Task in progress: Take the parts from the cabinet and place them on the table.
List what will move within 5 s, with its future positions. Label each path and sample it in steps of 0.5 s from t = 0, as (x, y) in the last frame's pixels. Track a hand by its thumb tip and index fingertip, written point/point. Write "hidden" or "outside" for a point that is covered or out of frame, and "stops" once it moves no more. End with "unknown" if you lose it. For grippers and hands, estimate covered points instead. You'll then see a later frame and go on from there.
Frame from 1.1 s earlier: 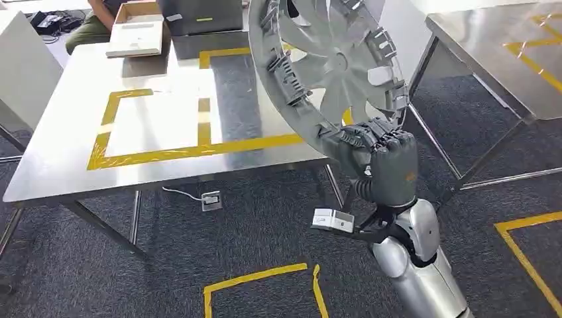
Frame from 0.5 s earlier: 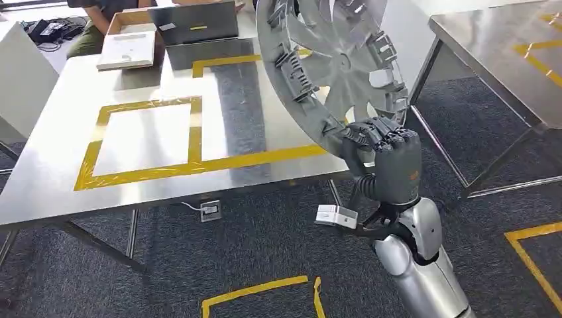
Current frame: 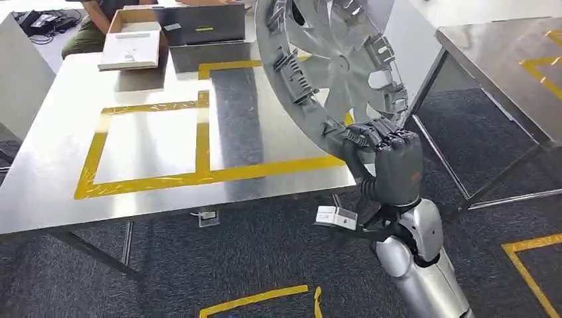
silver plastic hubcap: (333, 69) (328, 72) (332, 90) (351, 110) (367, 123) (346, 122) (316, 126) (311, 130) (306, 134) (293, 136) (298, 126)
five-fingered robot hand: (348, 143)/(346, 133) (343, 145)/(342, 134) (344, 141)/(343, 129) (351, 140)/(354, 127) (355, 144)/(360, 130) (334, 146)/(336, 130) (297, 154)/(299, 134) (272, 156)/(274, 122) (247, 158)/(249, 109) (234, 176)/(234, 127) (223, 179)/(221, 127)

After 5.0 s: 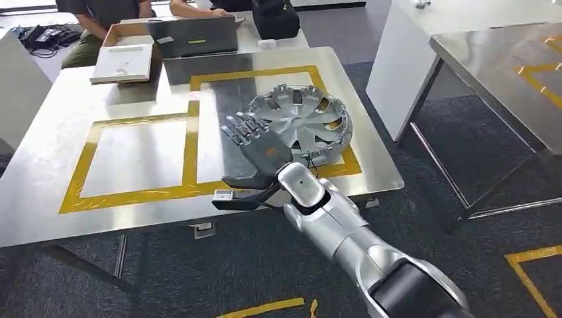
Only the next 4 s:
silver plastic hubcap: (298, 126) (294, 106) (295, 92) (289, 79) (291, 65) (292, 54) (291, 47) stops
five-fingered robot hand: (223, 179)/(221, 127) (218, 187)/(217, 136) (217, 193)/(216, 141) (218, 195)/(217, 144) (221, 195)/(221, 145) (228, 200)/(229, 152) (250, 212)/(252, 166) (288, 245)/(291, 215) (309, 283)/(312, 263)

